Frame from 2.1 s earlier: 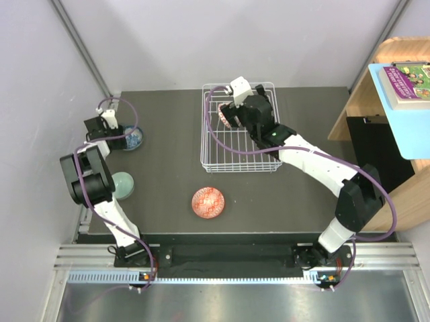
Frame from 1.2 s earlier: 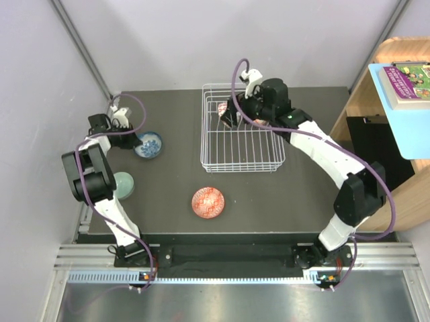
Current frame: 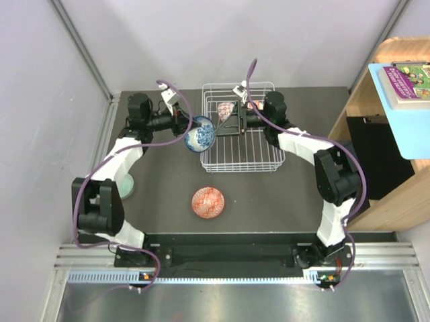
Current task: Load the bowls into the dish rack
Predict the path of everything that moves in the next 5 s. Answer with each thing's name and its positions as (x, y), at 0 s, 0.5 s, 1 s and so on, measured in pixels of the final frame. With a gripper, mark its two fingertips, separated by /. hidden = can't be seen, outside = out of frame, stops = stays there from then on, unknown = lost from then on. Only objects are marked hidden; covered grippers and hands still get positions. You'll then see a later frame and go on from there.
blue and white floral bowl: (200, 134) (204, 135) (205, 135) (206, 136) (211, 135) (225, 124) (246, 123) (260, 127) (263, 133) (262, 138) (261, 138)
robot's left gripper: (201, 123)/(201, 123) (204, 124)/(205, 125) (206, 124)/(206, 124) (206, 122)/(208, 126) (203, 119)/(210, 131) (162, 118)/(174, 126) (150, 126)/(163, 133) (153, 139)/(165, 146) (162, 153)/(172, 164) (164, 162)/(172, 175) (165, 167)/(173, 180)
robot's right gripper: (213, 133)/(214, 135) (214, 132)/(213, 136) (214, 134)/(213, 137) (215, 134)/(214, 137) (218, 134)/(218, 138) (231, 123)/(234, 126) (247, 126)/(257, 127) (257, 130)/(271, 126) (257, 136)/(272, 128) (255, 145)/(268, 134) (255, 147)/(266, 135)

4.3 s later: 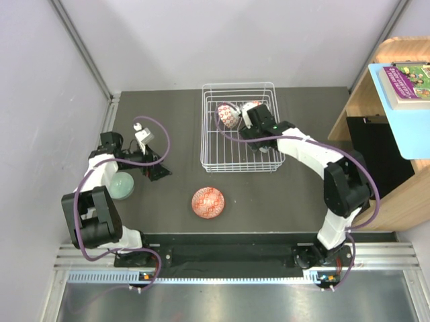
bowl with orange patterned inside and blue zigzag outside: (208, 203) (208, 203) (208, 203) (208, 203) (208, 203) (208, 203) (208, 203) (204, 202) (201, 204) (196, 163) (207, 147)
robot's left gripper: (164, 160)/(172, 172) (165, 166)/(173, 179) (166, 168)/(173, 182) (167, 173)/(173, 188) (169, 175)/(173, 190) (183, 179)/(188, 194) (192, 181)/(198, 196) (199, 193)/(201, 198) (201, 195)/(201, 195) (195, 153)/(195, 153) (206, 135)/(206, 135)
robot's right gripper: (255, 144)/(268, 134) (256, 145)/(267, 134) (255, 146)/(264, 134) (253, 147)/(263, 133) (248, 151)/(258, 133) (236, 142)/(249, 124) (247, 122)/(266, 107) (255, 115)/(276, 102) (255, 117)/(276, 106) (236, 131)/(251, 126) (228, 143)/(233, 143)

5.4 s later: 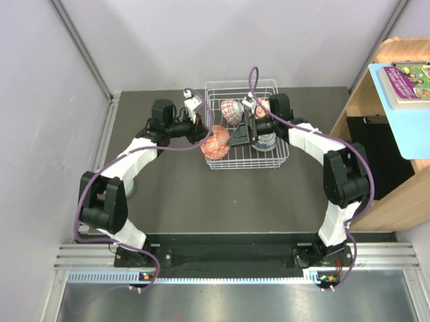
bowl with orange patterned inside and blue zigzag outside: (216, 142) (219, 144) (220, 145) (220, 145) (220, 144) (221, 145) (222, 145) (221, 146) (224, 144) (238, 132) hidden
robot's left gripper: (212, 132)/(212, 132) (216, 134)/(216, 134) (217, 136)/(217, 136) (217, 136)/(217, 136) (217, 134)/(217, 134) (219, 135)/(220, 135) (219, 134)/(219, 135) (218, 132)/(223, 139) (193, 123)/(205, 134) (158, 128)/(174, 136) (135, 150)/(153, 155)
robot's right gripper: (226, 144)/(231, 145) (225, 144)/(229, 146) (225, 144)/(229, 146) (223, 145)/(227, 146) (221, 148)/(225, 149) (221, 148)/(225, 149) (221, 147)/(224, 149) (220, 148)/(222, 149) (221, 146)/(226, 146) (235, 137)/(246, 134) (241, 132)/(254, 124)

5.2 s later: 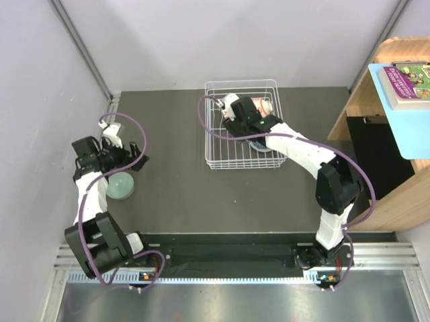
robot's left gripper: (130, 153)/(148, 157) (121, 160)/(139, 162) (123, 163)/(140, 166) stops
robot's right gripper: (239, 134)/(251, 124) (240, 141)/(248, 130) (236, 143)/(241, 131) (235, 142)/(239, 129) (231, 145)/(237, 128) (229, 152)/(235, 132) (220, 152)/(229, 132) (221, 150)/(230, 131) (224, 148)/(232, 129) (226, 149)/(231, 130) (224, 152)/(229, 132)

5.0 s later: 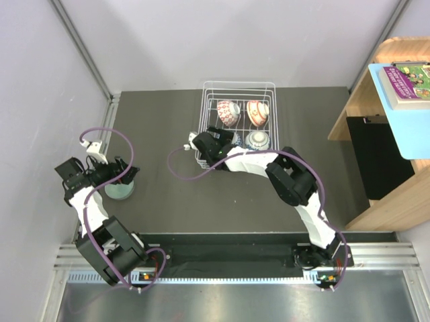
bowl with orange patterned inside and blue zigzag outside: (230, 141) hidden hidden hidden (228, 141) (228, 141) (228, 141) (228, 141) (228, 141) (222, 142) (216, 143)
pale green bowl: (120, 186) (120, 186) (120, 186) (120, 186) (120, 186) (120, 186) (120, 186) (121, 184) (124, 179) (127, 176) (129, 175)
robot's left gripper: (121, 165)/(139, 167) (121, 165)/(139, 168) (121, 165)/(138, 168) (120, 165)/(138, 168) (107, 171)/(127, 168) (104, 180)/(122, 174) (105, 181)/(119, 176) (112, 182)/(112, 182) (114, 177)/(114, 177) (117, 174)/(117, 174) (118, 175)/(118, 175)
robot's right gripper: (225, 151)/(230, 132) (218, 156)/(225, 135) (219, 153)/(227, 132) (220, 144)/(228, 124) (221, 125)/(234, 104) (227, 128)/(241, 107) (227, 128)/(241, 107) (228, 129)/(242, 108) (244, 131)/(257, 113) (235, 137)/(246, 118) (227, 135)/(239, 117)

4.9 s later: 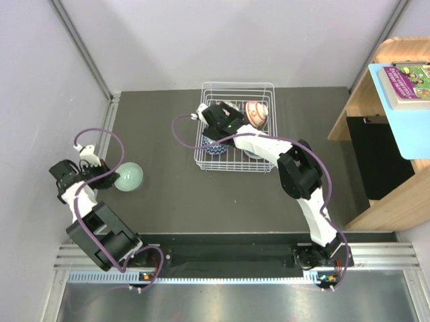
pale green bowl: (128, 176) (133, 170) (140, 161) (156, 156) (177, 151) (201, 144) (216, 145) (218, 146) stops
robot's left gripper: (118, 175)/(118, 175) (123, 170)/(123, 170) (126, 149)/(126, 149) (145, 148)/(145, 148) (174, 139)/(174, 139) (194, 132)/(194, 132) (211, 132)/(211, 132) (213, 134)/(213, 134) stops
robot's right gripper: (226, 134)/(238, 116) (245, 141)/(256, 120) (258, 142)/(270, 122) (261, 140)/(273, 121) (245, 124)/(262, 105) (227, 141)/(235, 131) (225, 146)/(226, 143) (224, 147)/(226, 145) (225, 147)/(226, 146) (225, 149)/(224, 149) (221, 152)/(220, 152)

